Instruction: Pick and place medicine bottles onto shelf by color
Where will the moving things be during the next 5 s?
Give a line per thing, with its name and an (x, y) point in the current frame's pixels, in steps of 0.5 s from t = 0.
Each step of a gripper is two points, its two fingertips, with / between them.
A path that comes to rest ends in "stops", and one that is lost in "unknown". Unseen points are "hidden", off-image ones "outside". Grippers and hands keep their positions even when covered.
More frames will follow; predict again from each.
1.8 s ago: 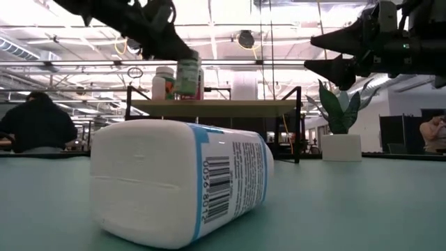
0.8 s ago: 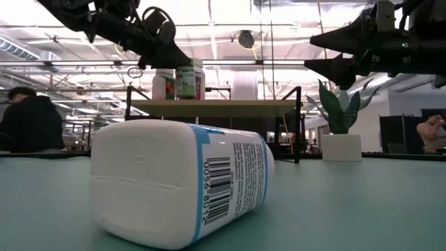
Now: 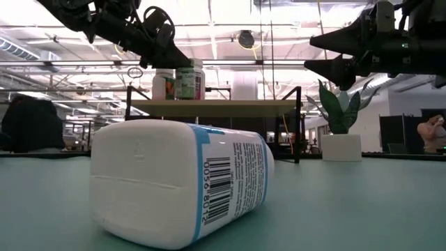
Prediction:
robot's left gripper: (185, 67)/(191, 63) (183, 65)/(192, 60) (179, 45)/(185, 40) (160, 41)/(164, 39) (160, 43)/(162, 42) (161, 43)/(161, 43) (164, 32)/(164, 31) (196, 14)/(196, 13) outside outside outside
robot's right gripper: (308, 44)/(303, 65) (298, 60)/(296, 77) (259, 78)/(264, 81) (221, 51)/(224, 51) (210, 80)/(210, 80) (204, 84)/(204, 84) (227, 55)/(227, 55) (253, 40)/(253, 40) outside outside outside

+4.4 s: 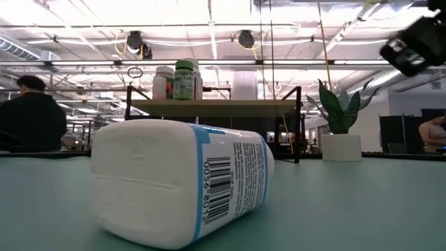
robot's left gripper: outside outside outside outside outside outside (383, 13)/outside (403, 34)/outside (406, 39)/outside outside outside
robot's right gripper: outside outside outside outside outside outside outside outside outside outside/(437, 16) outside

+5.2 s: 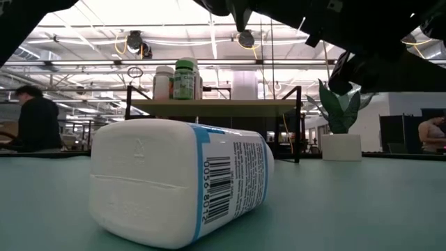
small white bottle with blue label: hidden hidden hidden hidden hidden hidden (355, 49) (288, 40) (234, 37) (229, 57) (224, 78)
robot's left gripper: outside outside outside outside outside (405, 75)/(442, 62) (356, 25)/(377, 12) (273, 2)/outside (238, 30)/(239, 26) (230, 64)/(231, 62) (227, 72)/(227, 70)
robot's right gripper: outside outside outside outside outside/(443, 4) outside/(432, 9) outside/(429, 14) (377, 54)/(363, 74) (336, 60)/(332, 79) (317, 76)/(320, 85) (309, 77)/(315, 80)

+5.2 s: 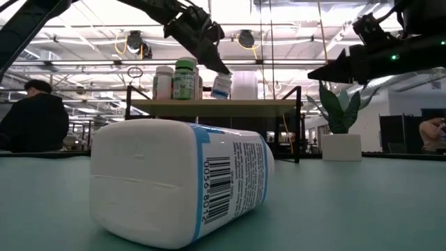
white bottle with magenta label: (188, 80) (188, 80) (188, 80) (177, 82) (169, 84) (173, 86) (181, 85) (204, 108) (231, 136) (240, 144) (240, 144)
small white bottle with blue label: (222, 86) (221, 86) (221, 86) (221, 87) (221, 83) (219, 62) (218, 42) (217, 51) (199, 64) (169, 76) (155, 84)
robot's left gripper: (229, 75)/(228, 74) (230, 75)/(228, 74) (228, 75)/(226, 73) (229, 79)/(228, 78) (227, 78)/(226, 77) (225, 49)/(224, 47) (221, 25)/(219, 23) (227, 33)/(223, 30) (214, 52)/(210, 49) (177, 61)/(173, 59) (163, 74)/(161, 74)
robot's right gripper: (307, 76)/(314, 77) (297, 71)/(306, 77) (292, 70)/(303, 76) (272, 78)/(284, 82) (267, 81)/(279, 84) (267, 80)/(279, 84) (265, 76)/(276, 82) (258, 68)/(266, 76) (247, 69)/(253, 75) stops

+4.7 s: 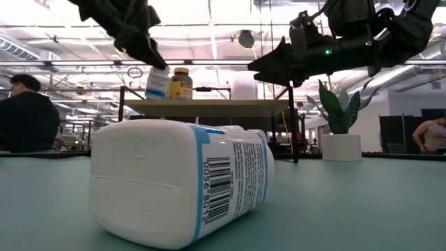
white bottle with magenta label: (240, 144) (240, 144) (240, 144) (240, 144) (240, 144) (240, 144) (240, 144) (240, 144) (240, 144) hidden (114, 155)
robot's left gripper: (168, 70)/(165, 70) (161, 74)/(159, 72) (162, 73)/(158, 71) (163, 71)/(159, 69) (157, 56)/(157, 55) (159, 48)/(155, 43) (138, 71)/(137, 72) (122, 67)/(122, 69) (102, 76)/(103, 78) stops
robot's right gripper: (247, 69)/(253, 78) (247, 69)/(254, 79) (247, 69)/(254, 79) (247, 69)/(253, 79) (247, 66)/(252, 74) (247, 58)/(245, 62) (215, 107)/(210, 89) (195, 111)/(183, 79) (170, 125)/(151, 103) (163, 125)/(148, 107) (170, 117)/(161, 98)

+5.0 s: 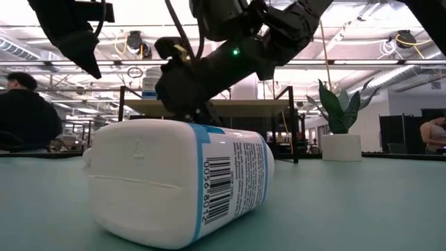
white bottle with magenta label: (114, 155) (118, 155) (118, 155) (118, 155) (118, 155) (116, 155) (102, 154) stops
robot's left gripper: (100, 77)/(101, 79) (101, 79)/(103, 81) (88, 99)/(93, 105) (88, 99)/(95, 107) (97, 99)/(103, 107) (98, 100)/(104, 108) (96, 103)/(101, 111) (118, 105)/(125, 109) (128, 125)/(136, 127) (131, 128)/(145, 127) (125, 148)/(142, 153)
robot's right gripper: (170, 117)/(161, 98) (154, 97)/(164, 89) (135, 107)/(159, 114) (125, 103)/(155, 125) (126, 126)/(157, 143) (119, 120)/(150, 138) (116, 147)/(148, 162) (140, 105)/(171, 112) (213, 71)/(235, 89) (232, 71)/(250, 94) (231, 68)/(249, 92)

